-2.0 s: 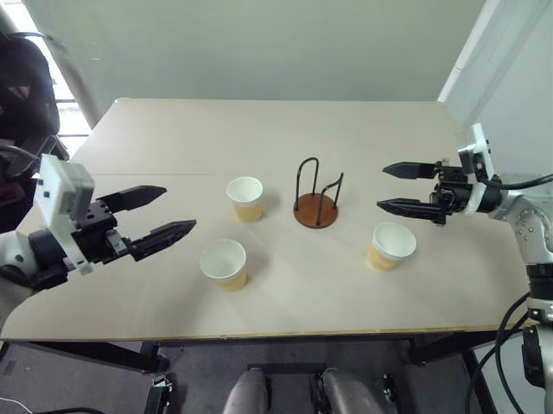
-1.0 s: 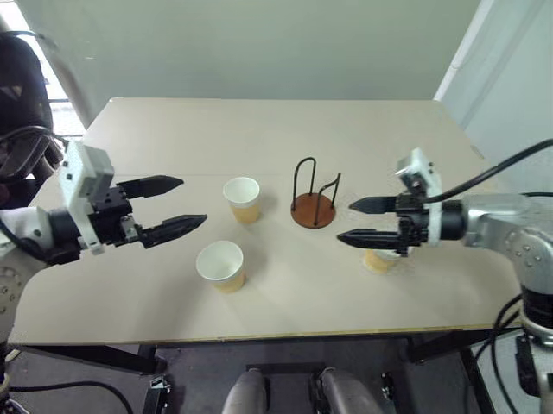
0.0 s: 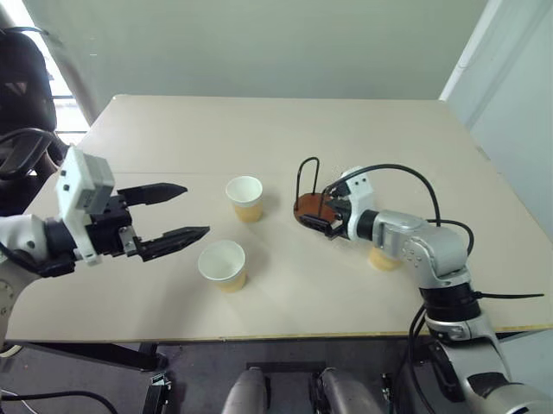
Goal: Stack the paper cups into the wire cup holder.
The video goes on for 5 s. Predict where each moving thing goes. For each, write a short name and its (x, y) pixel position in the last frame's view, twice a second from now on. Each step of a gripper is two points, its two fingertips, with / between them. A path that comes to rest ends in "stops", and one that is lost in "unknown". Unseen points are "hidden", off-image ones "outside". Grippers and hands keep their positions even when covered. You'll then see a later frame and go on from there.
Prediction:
wire cup holder with wooden base: (316, 198) (314, 196) (315, 255) (308, 272) (302, 285) stops
yellow and white paper cup: (391, 247) (391, 247) hidden hidden (391, 247) (392, 247) (394, 247) (394, 247) (393, 237) (358, 220) (313, 230)
left gripper: (188, 190)/(210, 229) (189, 188)/(212, 227) (191, 184)/(212, 223) (198, 183)/(217, 223) (205, 183)/(223, 223) (206, 180)/(221, 224) (216, 197)/(221, 248) (229, 221)/(229, 277) (219, 217)/(222, 272) (208, 216)/(212, 270) (205, 222)/(208, 277)
right gripper: (317, 201)/(299, 217) (314, 196)/(311, 199) (327, 254)/(326, 260) (320, 272)/(320, 279) (315, 283)/(317, 296) (349, 243)/(357, 291) (398, 221)/(404, 270) (392, 244)/(398, 279) (397, 242)/(395, 260) (376, 223)/(367, 239) (334, 232)/(326, 251)

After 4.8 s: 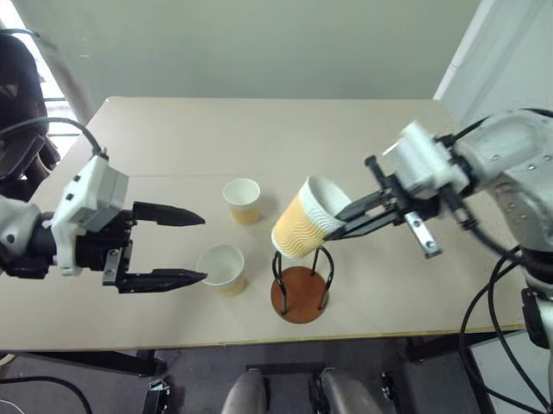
wire cup holder with wooden base: (302, 285) (302, 285) (303, 286) (303, 287) (303, 287) (303, 287) (303, 287) (307, 291) (310, 292) stops
yellow and white paper cup: (310, 217) (317, 248) (312, 265) (308, 279) (308, 279) (308, 279) (308, 279) (312, 282) (316, 283) stops
yellow and white paper cup: (224, 268) (224, 268) (224, 268) (224, 268) (219, 270) (221, 274) (232, 230) (296, 205) (319, 220) (322, 239) (317, 250)
left gripper: (206, 222)/(208, 276) (204, 222)/(206, 279) (206, 238)/(206, 293) (209, 263)/(203, 315) (220, 275)/(210, 320) (223, 284)/(222, 299) (230, 238)/(233, 247) (292, 216)/(293, 225) (312, 232)/(311, 242) (313, 250)/(311, 260) (308, 261)/(306, 270)
right gripper: (334, 217)/(324, 239) (333, 254)/(329, 269) (342, 225)/(350, 260) (389, 166)/(400, 223) (431, 153)/(442, 220) (439, 156)/(450, 228) (431, 176)/(435, 247) (431, 179)/(428, 247) (437, 180)/(430, 249) (450, 183)/(443, 254) (476, 203)/(465, 274)

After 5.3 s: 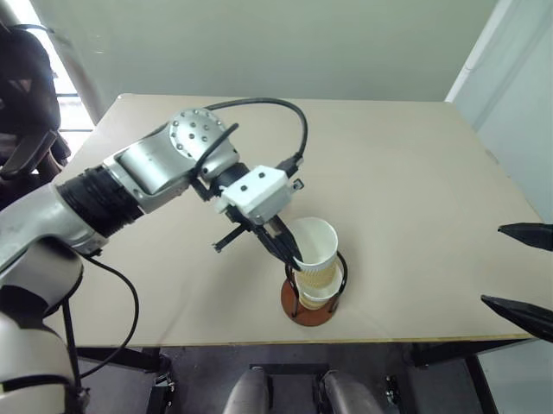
yellow and white paper cup: (312, 252) (316, 252) (315, 255) (319, 276) (325, 278) (325, 278) (327, 278) (327, 277) (324, 276) (322, 273) (322, 269)
yellow and white paper cup: hidden hidden hidden (258, 203) (264, 202) (261, 203) (290, 180) (313, 190) (318, 234) (320, 249) (321, 251)
left gripper: (303, 262)/(302, 271) (308, 261)/(305, 270) (311, 251)/(301, 266) (316, 208)/(284, 247) (263, 188)/(257, 221) (264, 205)/(264, 223) (288, 185)/(293, 197) (309, 196)/(312, 210) (313, 240)/(312, 253) (315, 255)/(313, 267) (319, 254)/(312, 268)
right gripper: (497, 229)/(480, 298) (510, 223)/(492, 297) (508, 212)/(489, 288) (488, 208)/(472, 281) (471, 202)/(458, 271) (466, 202)/(451, 269) (469, 198)/(453, 264) (472, 197)/(455, 264) (474, 202)/(455, 269) (475, 211)/(455, 278) (475, 227)/(458, 292)

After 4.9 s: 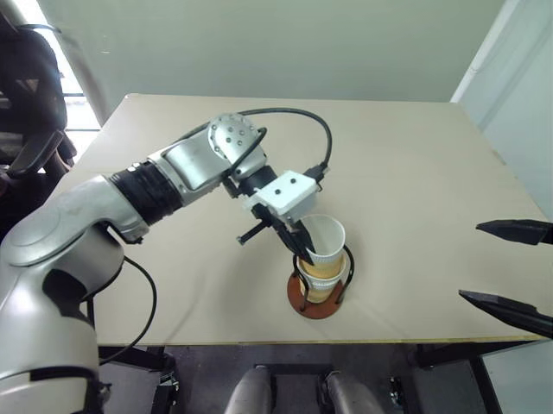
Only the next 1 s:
yellow and white paper cup: (321, 248) (324, 267) (318, 266)
left gripper: (316, 254)/(314, 266) (327, 256)/(307, 275) (332, 176)/(308, 222)
right gripper: (475, 227)/(458, 292) (474, 226)/(457, 292) (463, 229)/(449, 292)

